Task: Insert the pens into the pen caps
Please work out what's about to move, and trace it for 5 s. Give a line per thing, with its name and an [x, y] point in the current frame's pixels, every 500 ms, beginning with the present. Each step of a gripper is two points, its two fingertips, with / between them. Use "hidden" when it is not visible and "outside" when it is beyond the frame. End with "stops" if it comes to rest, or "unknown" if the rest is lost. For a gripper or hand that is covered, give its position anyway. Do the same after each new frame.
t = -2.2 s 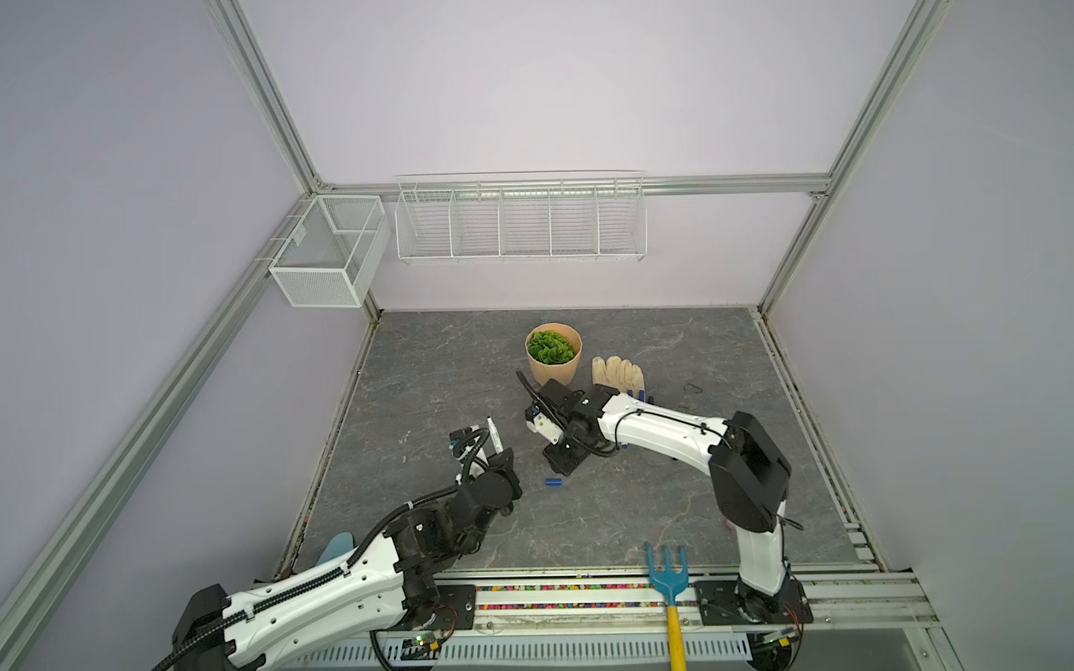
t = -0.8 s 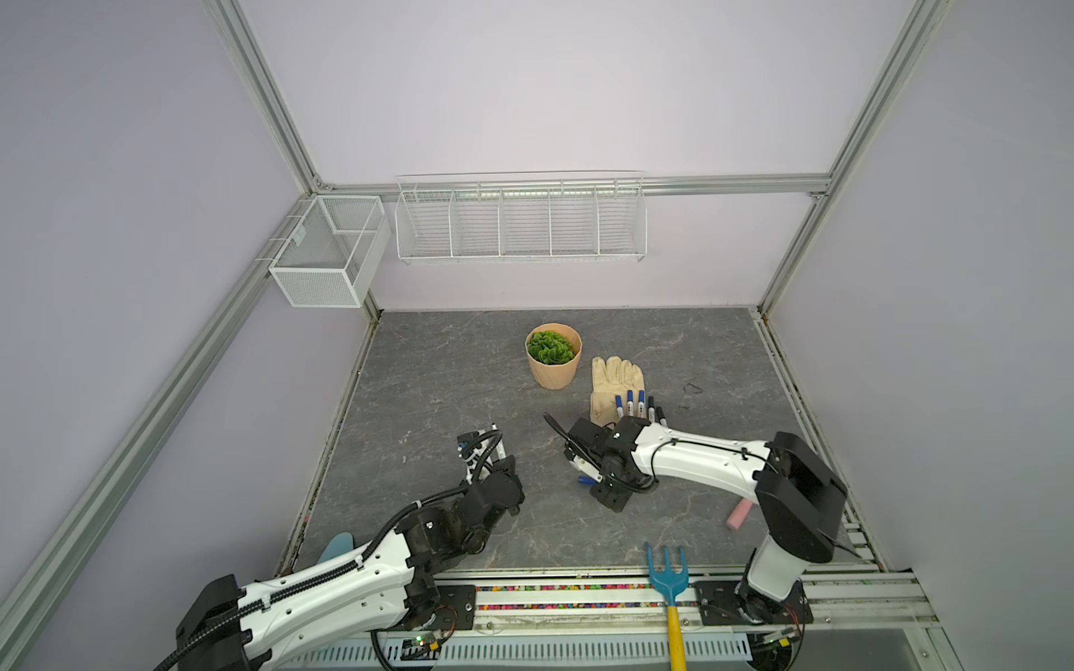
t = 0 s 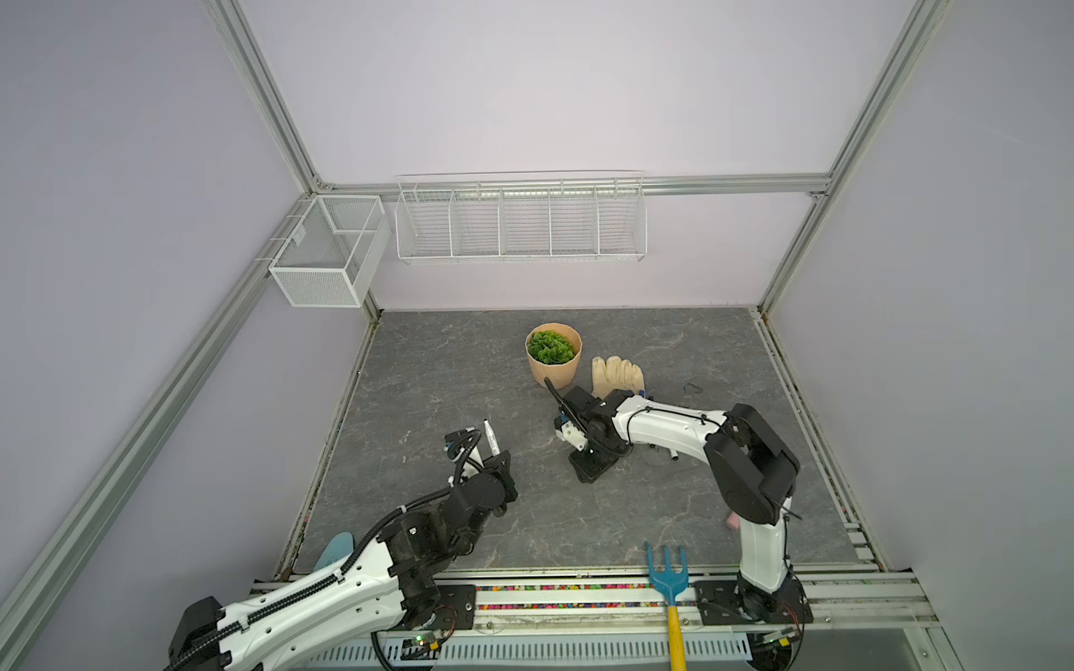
white marker pen: [493, 443] [490, 443] [488, 444] [491, 444] [495, 444] [509, 447] [536, 449] [557, 448] [579, 446] stops
blue pen cap: hidden hidden hidden hidden hidden [574, 450] hidden hidden [586, 419] stops
left gripper: [492, 456]/[507, 451] [489, 456]/[504, 451] [486, 457]/[503, 452] [490, 458]/[506, 453] [492, 459]/[508, 454] [505, 462]/[521, 459] [530, 464]/[545, 465] [550, 464]/[565, 466] [571, 463]/[586, 466] [571, 461]/[587, 464] [574, 455]/[591, 457]
right gripper: [574, 468]/[586, 481] [560, 455]/[570, 468] [556, 450]/[567, 463] [560, 447]/[572, 459] [558, 443]/[572, 453] [565, 438]/[578, 447] [578, 429]/[587, 440] [580, 419]/[586, 428] [582, 409]/[586, 416] stops

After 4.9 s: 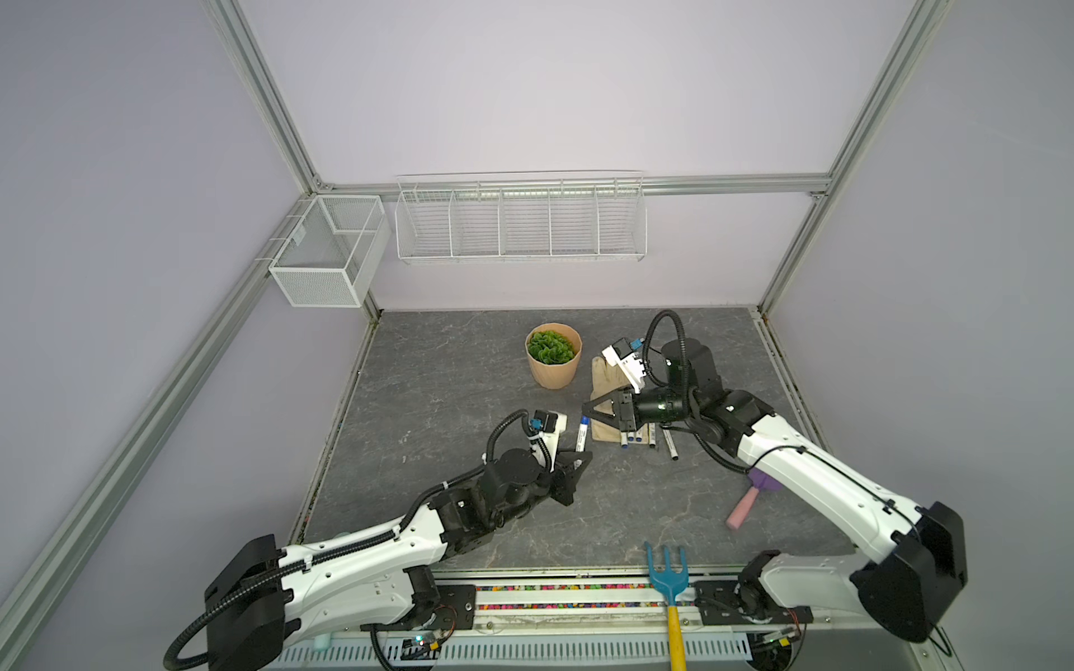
white marker pen: [581, 443] [582, 450] [581, 443] [581, 436] [582, 429] [583, 422] [584, 417] [590, 418] [600, 421] stops
blue pen cap: [586, 418] [586, 429] [585, 423] [584, 416] [583, 408] [583, 401] [581, 396] hidden hidden [599, 399] [606, 401]
left gripper: [574, 453]/[591, 455] [576, 461]/[592, 466] [575, 455]/[591, 460] [574, 448]/[591, 453] [576, 441]/[593, 445] [578, 434]/[595, 436] [579, 430]/[597, 432] [560, 434]/[580, 433] [529, 440]/[551, 437] [499, 449]/[523, 443] [473, 444]/[499, 447]
right gripper: [584, 406]/[587, 414] [584, 419]/[587, 428] [583, 414]/[586, 422] [583, 409]/[586, 418] [586, 410]/[589, 421] [589, 411]/[591, 423] [591, 411]/[592, 423] [593, 411]/[597, 421] [598, 410]/[603, 419] [599, 404]/[604, 415] [633, 399]/[637, 414]

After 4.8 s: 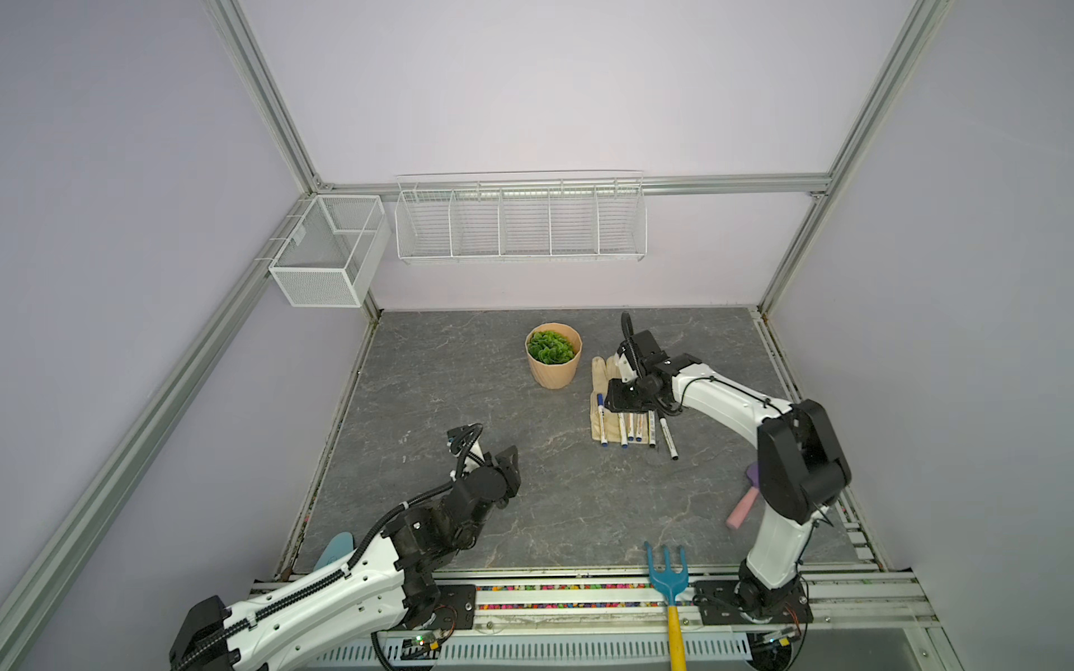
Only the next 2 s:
left gripper: [490, 453]/[513, 446] [446, 429]/[477, 448] [431, 414]/[461, 418] [441, 394]/[468, 403] [423, 396]/[447, 393]
right gripper: [606, 399]/[611, 411] [673, 399]/[676, 419] [688, 403]/[695, 423] [703, 404]/[705, 424] [700, 404]/[702, 426]

